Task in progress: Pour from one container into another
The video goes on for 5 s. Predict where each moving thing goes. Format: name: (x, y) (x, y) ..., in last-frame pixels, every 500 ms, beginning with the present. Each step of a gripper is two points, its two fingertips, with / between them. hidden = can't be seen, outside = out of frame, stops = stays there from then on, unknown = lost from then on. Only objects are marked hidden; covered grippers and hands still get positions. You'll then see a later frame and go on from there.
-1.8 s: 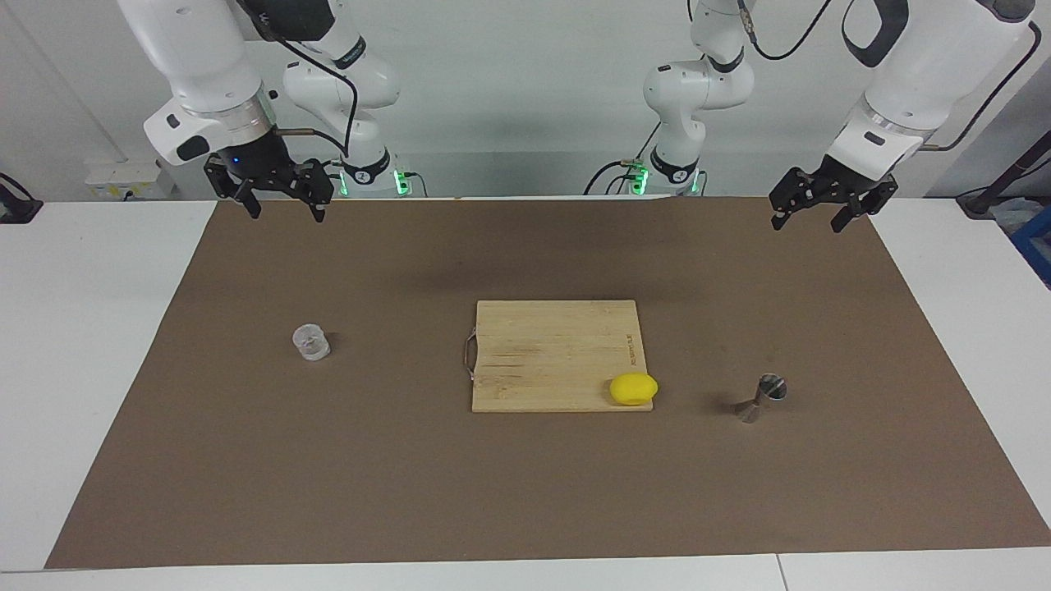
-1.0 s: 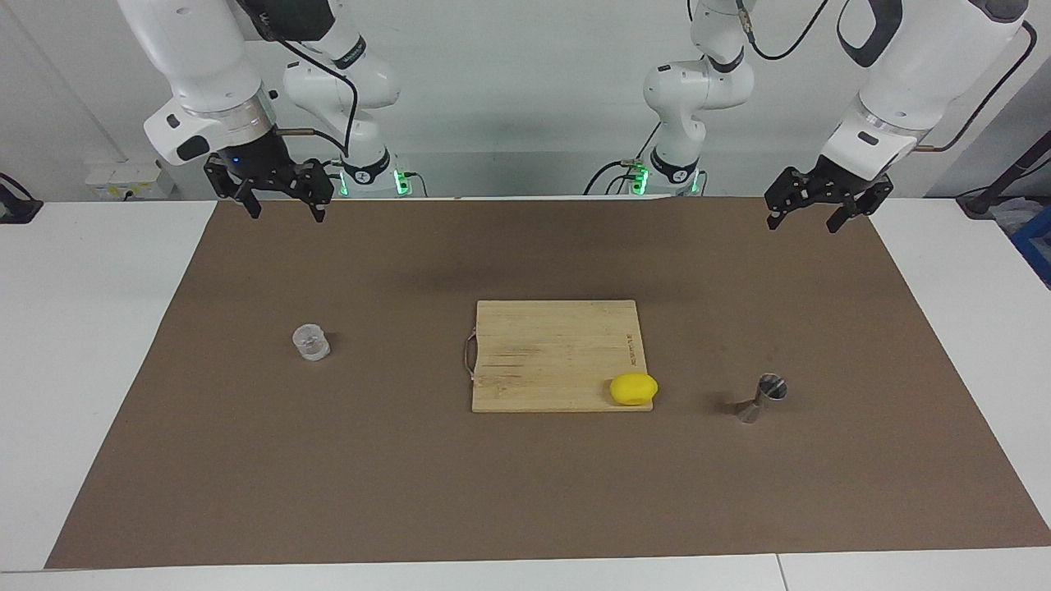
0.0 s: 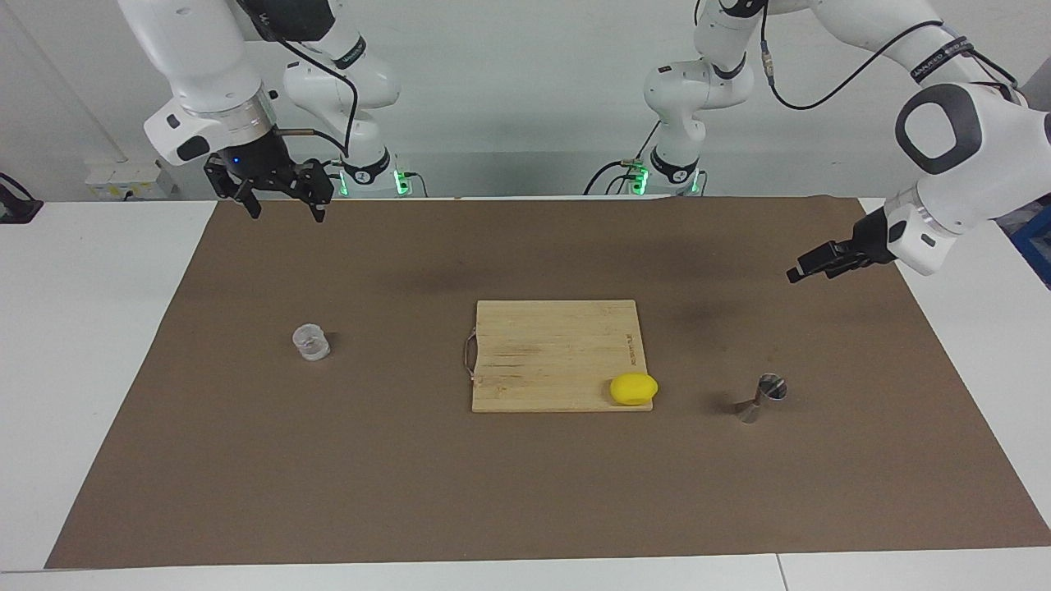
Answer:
robot's left gripper: (795, 280)/(827, 274) (803, 314)/(792, 285) (824, 350)/(786, 314) (823, 370)/(782, 335) (803, 387)/(760, 353) (795, 395)/(752, 361) (793, 397)/(752, 365) (790, 399)/(750, 369) (788, 400)/(753, 374) (790, 401)/(754, 375) (783, 399)/(759, 382)

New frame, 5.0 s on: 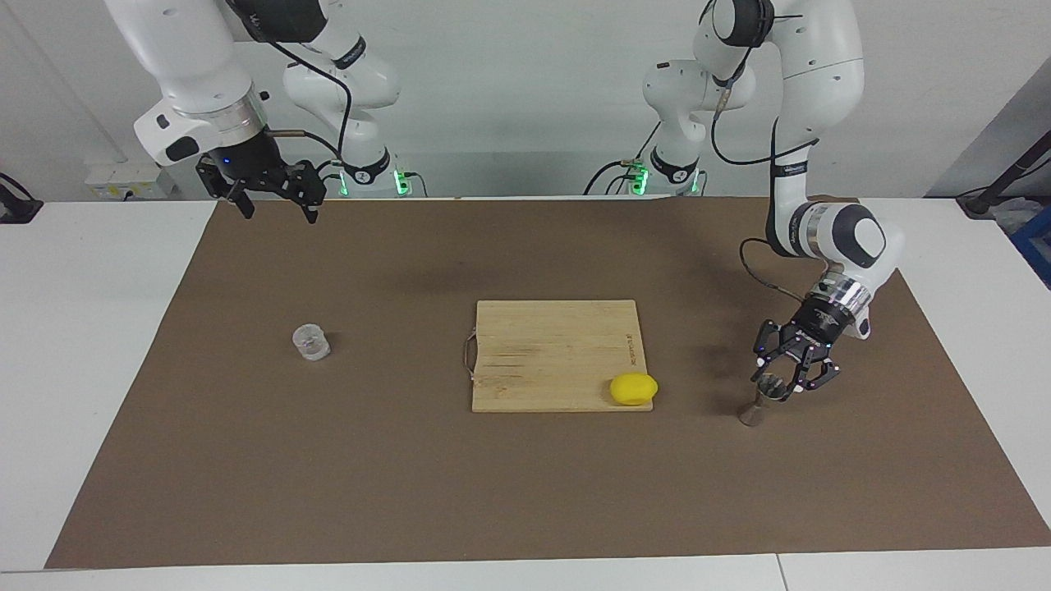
metal jigger: (762, 399) (739, 397) (646, 369) (562, 360) (534, 354) (515, 350) stops
robot's left gripper: (783, 399)/(759, 382) (765, 395)/(741, 374) (665, 367)/(649, 342) (574, 359)/(561, 334) (526, 352)/(514, 329) (520, 353)/(508, 331) (526, 358)/(509, 328) (534, 350)/(508, 309) (563, 345)/(539, 305) (660, 357)/(639, 322) (739, 362)/(735, 331)
robot's right gripper: (253, 214)/(311, 218) (252, 214)/(311, 218) (252, 214)/(311, 218) (252, 214)/(311, 218) (255, 215)/(309, 219) (251, 210)/(302, 225) (240, 231)/(272, 260) (245, 277)/(251, 316) (254, 309)/(249, 349) (279, 317)/(272, 357) (301, 323)/(294, 361)

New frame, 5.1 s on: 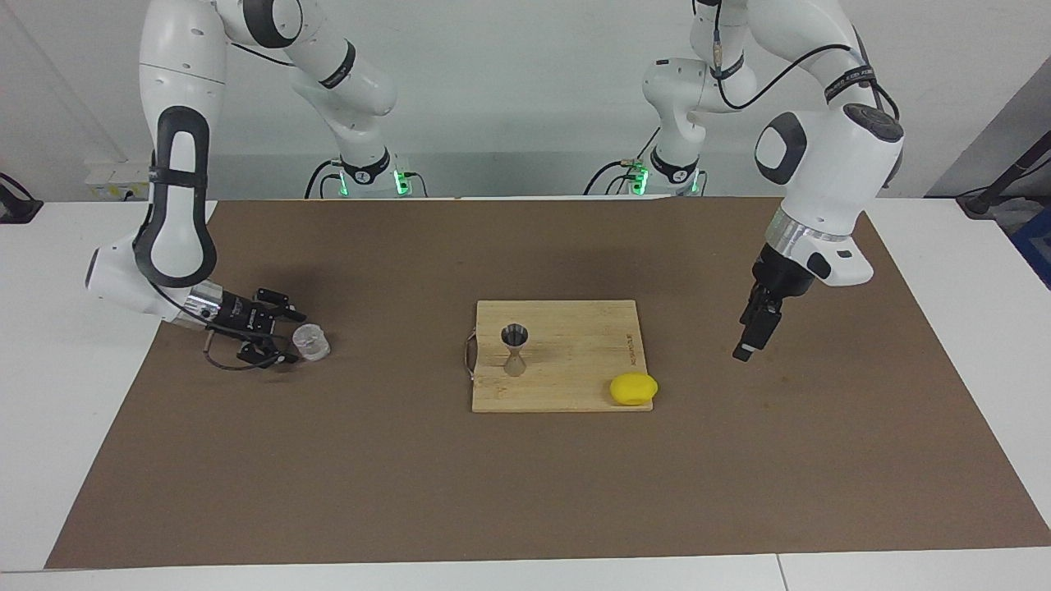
small clear cup: (310, 341) (310, 341) (312, 340) (312, 338) (367, 353) (416, 356) (458, 352) (482, 343) (487, 336) stops
robot's left gripper: (743, 355)/(747, 325) (753, 294)/(789, 279) (761, 248)/(812, 246) (767, 229)/(819, 227) (769, 217)/(822, 215) stops
robot's right gripper: (304, 322)/(297, 360) (318, 324)/(311, 361) (322, 331)/(317, 358) (321, 336)/(317, 357) (375, 351)/(368, 374) (423, 354)/(414, 377) (458, 352)/(451, 375) (478, 344)/(474, 366) (481, 333)/(481, 355) (483, 329)/(485, 350) (484, 327)/(489, 348)

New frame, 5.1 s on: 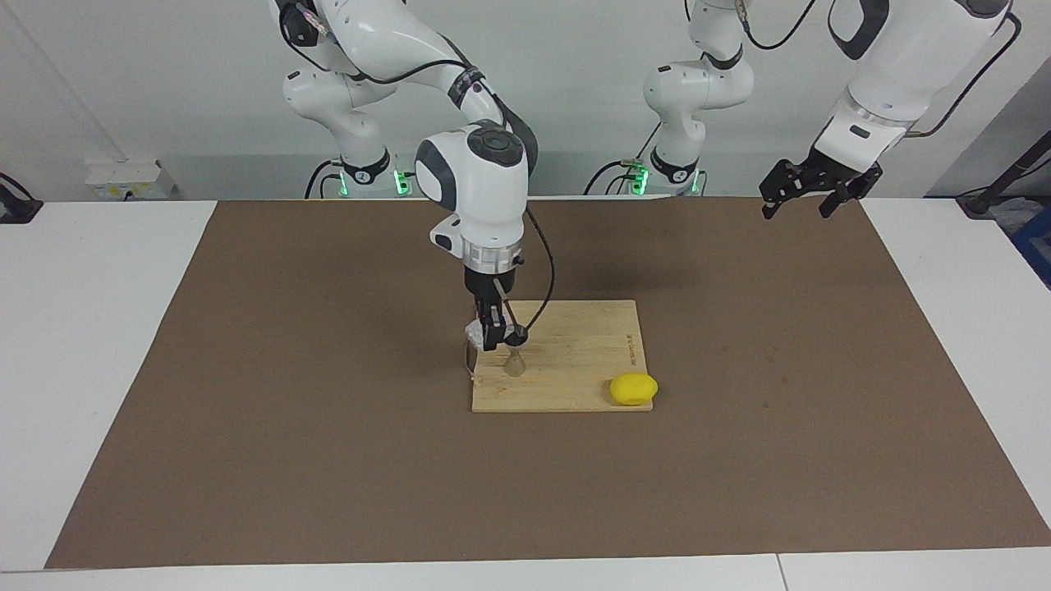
small clear cup: (483, 333) (484, 330) (485, 328) (486, 327) (485, 327) (484, 327) (483, 328) (482, 332) (474, 338) (441, 346) (372, 352)
robot's right gripper: (484, 328)/(489, 348) (487, 326)/(495, 346) (481, 327)/(491, 346) (483, 325)/(494, 343) (480, 327)/(492, 345) (481, 327)/(493, 345) (479, 327)/(490, 346) (483, 326)/(491, 345) (477, 332)/(479, 353) (435, 348)/(432, 373) (374, 349)/(369, 373)

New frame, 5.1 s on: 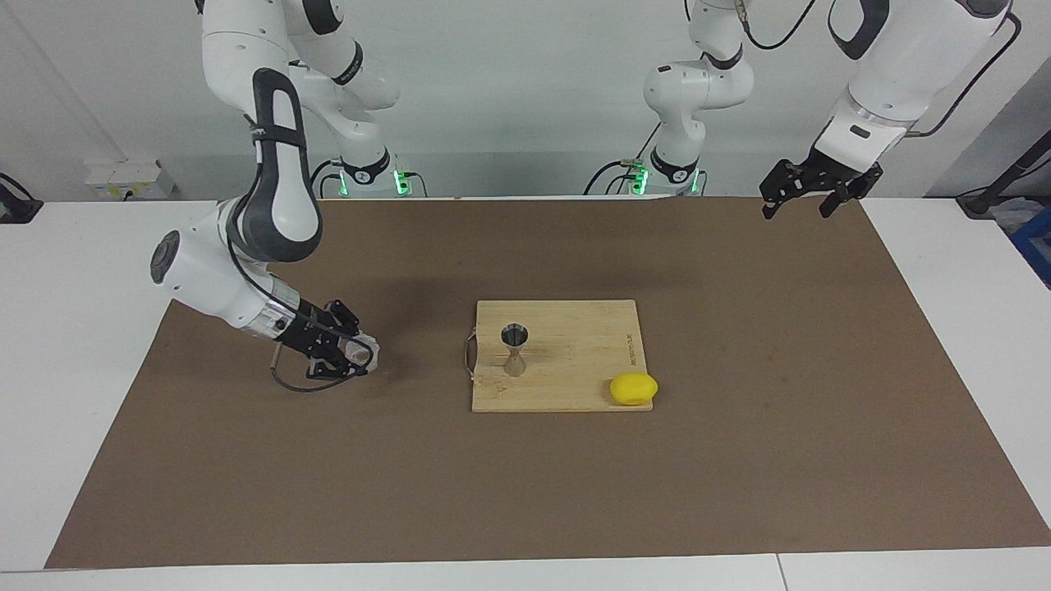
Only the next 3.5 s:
small clear cup: (363, 353) (342, 347) stops
robot's right gripper: (369, 348)/(364, 372) (347, 343)/(343, 365) (346, 339)/(343, 360) (331, 329)/(324, 367) (292, 314)/(295, 349) (297, 293)/(326, 317) (306, 275)/(349, 291) (289, 250)/(338, 263)

